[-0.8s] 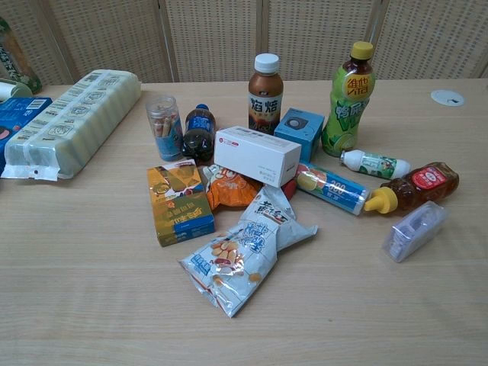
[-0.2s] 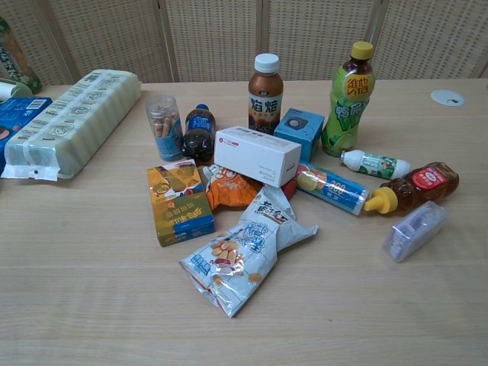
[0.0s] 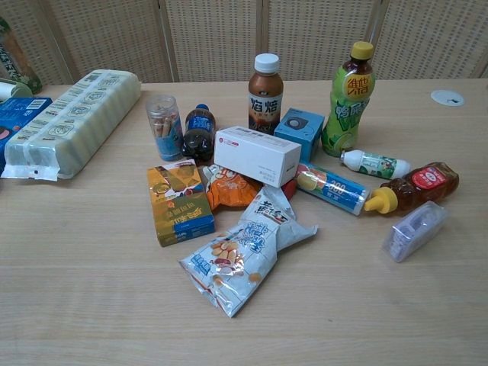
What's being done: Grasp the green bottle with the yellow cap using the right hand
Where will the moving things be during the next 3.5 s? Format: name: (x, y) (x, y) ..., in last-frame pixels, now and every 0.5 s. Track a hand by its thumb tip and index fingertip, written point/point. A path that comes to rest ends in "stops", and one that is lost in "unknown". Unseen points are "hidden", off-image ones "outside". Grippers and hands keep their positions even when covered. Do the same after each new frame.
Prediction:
green bottle with yellow cap: (348, 105) (348, 105) (348, 105) (348, 105) (343, 102) (339, 102) (361, 84) (385, 38)
right robot hand: outside (389, 70)/(400, 37) (359, 88)/(371, 59) (343, 93)/(356, 68) (328, 89)/(343, 67) (317, 108)/(332, 78) (339, 95)/(358, 55) (367, 40)/(389, 0)

